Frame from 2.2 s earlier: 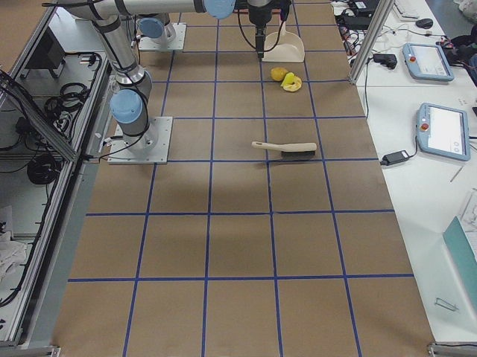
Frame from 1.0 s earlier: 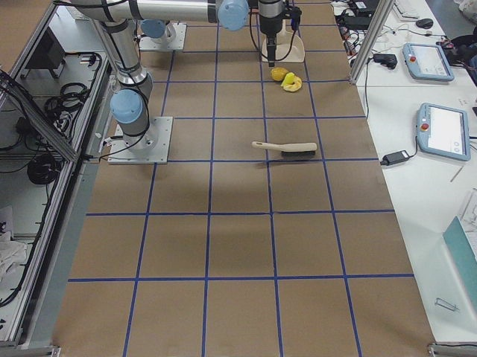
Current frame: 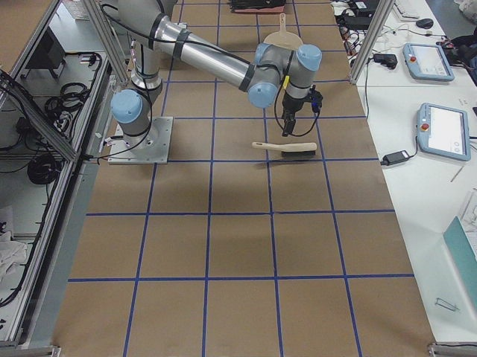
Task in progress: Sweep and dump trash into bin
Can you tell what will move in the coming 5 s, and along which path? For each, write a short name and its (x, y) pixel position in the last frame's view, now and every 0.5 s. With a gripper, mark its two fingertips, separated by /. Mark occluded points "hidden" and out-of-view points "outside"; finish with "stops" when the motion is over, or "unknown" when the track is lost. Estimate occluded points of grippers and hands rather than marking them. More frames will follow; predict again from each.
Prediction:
beige hand brush with black bristles: (289, 149) (289, 149) (289, 149) (290, 147) (292, 140) (294, 133) (295, 113) (294, 101) (289, 94) (284, 89) (282, 87)
robot's left gripper: (283, 5)/(269, 9) (292, 15)/(278, 17) (294, 23)/(279, 24) (292, 28)/(277, 28) (290, 33)/(275, 32) (288, 37)/(274, 35) (284, 38)/(278, 37) (282, 38)/(280, 38) stops
robot's right gripper: (283, 119)/(284, 135) (272, 134)/(272, 151) (264, 139)/(266, 154) (260, 144)/(261, 155) (260, 146)/(260, 151) (265, 130)/(266, 134) (267, 107)/(268, 111) (266, 96)/(266, 99) (262, 89)/(262, 91) (258, 85)/(258, 87) (257, 81)/(256, 83)

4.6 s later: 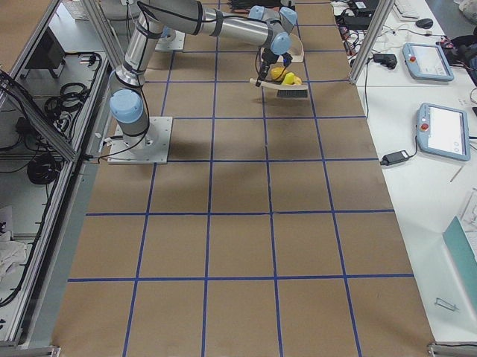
beige hand brush with black bristles: (283, 89) (282, 86) (281, 84) (280, 81) (278, 78) (276, 75) (276, 71) (277, 69) (277, 65) (276, 60) (275, 53)
orange-yellow potato-shaped lump: (279, 74) (279, 74) (279, 74) (278, 72) (278, 70) (277, 68) (278, 66) (279, 63) (279, 58) (280, 52) hidden
yellow sponge piece: (288, 79) (288, 79) (288, 78) (290, 76) (291, 73) (292, 70) (293, 67) (294, 64) (295, 60) (296, 54) (298, 51)
curved golden bread piece: (294, 85) (294, 84) (294, 83) (295, 81) (297, 78) (298, 76) (299, 73) (299, 70) (300, 67) (300, 63) (300, 59)
robot's right gripper: (258, 84)/(257, 87) (257, 81)/(256, 83) (256, 79)/(255, 81) (255, 78)/(254, 80) (253, 74)/(253, 77) (251, 70)/(251, 72) (251, 66)/(250, 69) (252, 65)/(251, 68) (253, 61)/(253, 64) (253, 54)/(252, 57) (251, 46)/(250, 49)

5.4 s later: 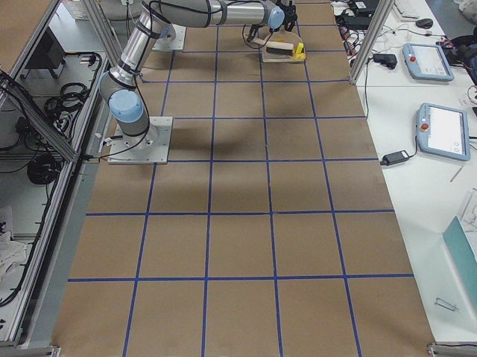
beige hand brush with black bristles: (274, 47) (272, 43) (273, 43) (274, 53) (276, 65) (278, 81) (279, 105) (283, 119) (288, 132) (293, 143) (289, 142)
beige dustpan: (284, 45) (284, 45) (284, 45) (285, 45) (286, 44) (287, 40) (289, 27) hidden hidden hidden hidden
orange-yellow potato-shaped lump: hidden (281, 42) (281, 42) (282, 41) (284, 41) (285, 37) (284, 25) hidden hidden hidden hidden
yellow sponge piece: (299, 49) (298, 48) (298, 48) (298, 47) (300, 46) (301, 42) (302, 29) hidden hidden hidden hidden
curved golden bread piece: (299, 57) (297, 56) (296, 56) (297, 55) (298, 54) (300, 49) (302, 36) hidden hidden hidden hidden
robot's left gripper: (281, 39)/(279, 39) (281, 39)/(279, 39) (281, 39)/(279, 39) (281, 39)/(280, 39) (281, 39)/(280, 39) (283, 36)/(281, 36) (283, 26)/(282, 26) (276, 1)/(274, 1) outside outside outside
robot's right gripper: (249, 38)/(248, 42) (247, 35)/(246, 38) (248, 35)/(246, 38) (248, 38)/(247, 41) (249, 53)/(248, 56) (249, 76)/(248, 80) (248, 99)/(248, 104) (245, 120)/(245, 125) (259, 140)/(259, 145) stops

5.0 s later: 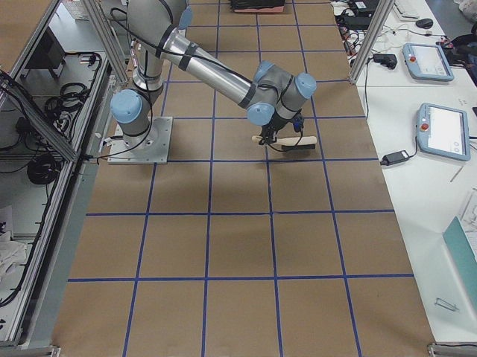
robot's right gripper: (260, 139)/(260, 144) (257, 144)/(257, 149) (259, 145)/(259, 150) (259, 146)/(259, 151) (258, 146)/(258, 151) (258, 146)/(258, 151) (258, 147)/(258, 152) (258, 145)/(258, 153) (260, 142)/(261, 154) (269, 125)/(270, 142) (263, 99)/(264, 116)

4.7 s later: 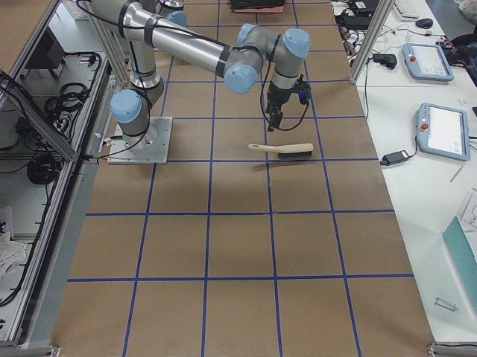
beige dustpan: hidden hidden hidden hidden (283, 32) (284, 36) (285, 40) (286, 44) stops
robot's left gripper: outside outside outside (276, 9)/(275, 9) (281, 21)/(279, 21) (283, 32)/(282, 32) (284, 35)/(283, 35) (284, 36)/(283, 36) (285, 37)/(280, 37) (291, 31)/(275, 29) (285, 13)/(270, 12)
robot's right gripper: (268, 114)/(270, 131) (260, 87)/(261, 103) (256, 63)/(256, 77) (253, 54)/(253, 68) stops

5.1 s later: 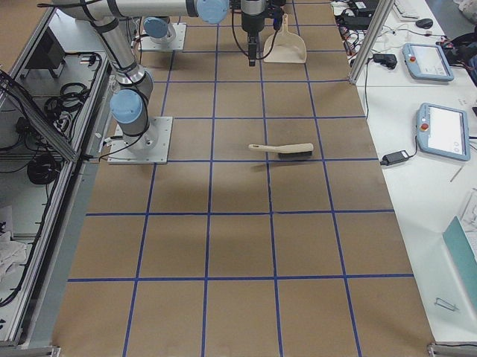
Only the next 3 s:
robot's left gripper: (283, 8)/(268, 8) outside outside outside outside stops

